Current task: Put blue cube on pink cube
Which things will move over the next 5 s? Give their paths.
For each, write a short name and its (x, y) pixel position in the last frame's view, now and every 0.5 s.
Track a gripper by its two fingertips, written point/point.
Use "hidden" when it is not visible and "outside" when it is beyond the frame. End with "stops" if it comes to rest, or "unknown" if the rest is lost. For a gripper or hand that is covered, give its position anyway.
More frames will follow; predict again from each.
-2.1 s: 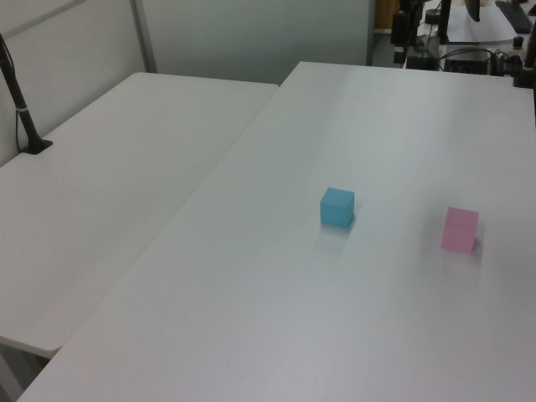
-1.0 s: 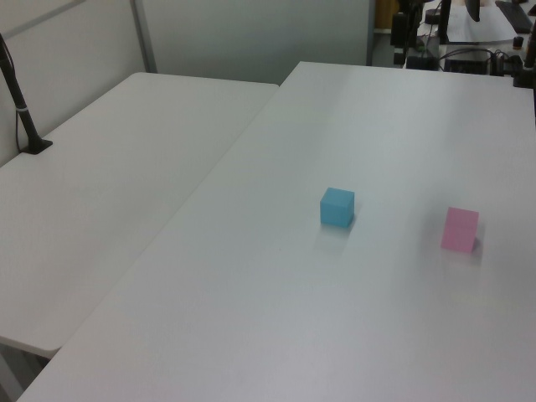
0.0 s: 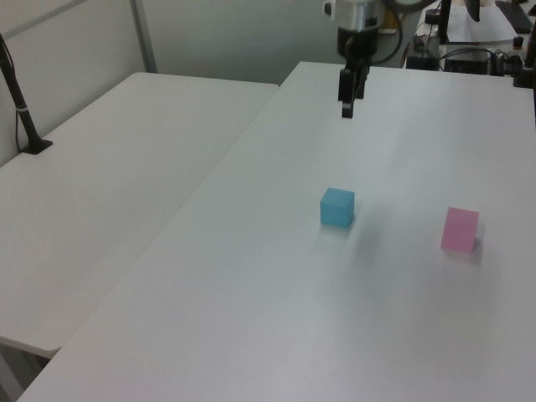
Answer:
blue cube: (338, 208) (338, 208) (338, 208) (338, 208) (337, 206) (338, 190) (346, 129) (371, 107) (406, 105) (458, 120) (466, 149)
gripper: (359, 101)/(348, 118) (342, 142)/(332, 161) (343, 175)/(334, 198) (346, 191)/(337, 214) (343, 202)/(337, 219) (344, 191)/(338, 205) (352, 125)/(346, 138) (362, 95)/(356, 108) (407, 101)/(405, 114) (460, 116)/(462, 131) (468, 143)/(468, 158)

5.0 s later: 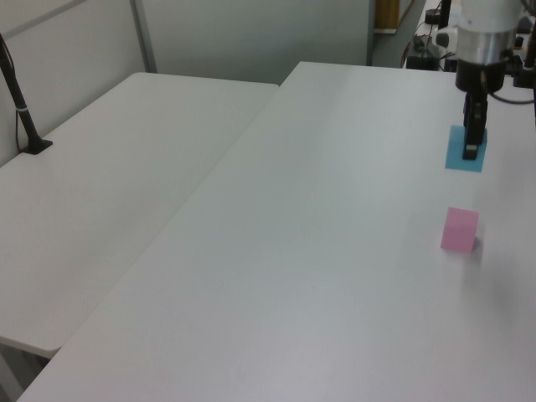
blue cube: (466, 148) (467, 183) (467, 203) (465, 204) stops
gripper: (468, 143)/(468, 158) (471, 178)/(469, 194) (471, 199)/(469, 215) (469, 196)/(466, 212) (465, 198)/(463, 214) (466, 193)/(463, 215) (464, 158)/(459, 182) (466, 84)/(461, 105) (412, 75)/(401, 94) (392, 66)/(382, 84) (394, 63)/(384, 80)

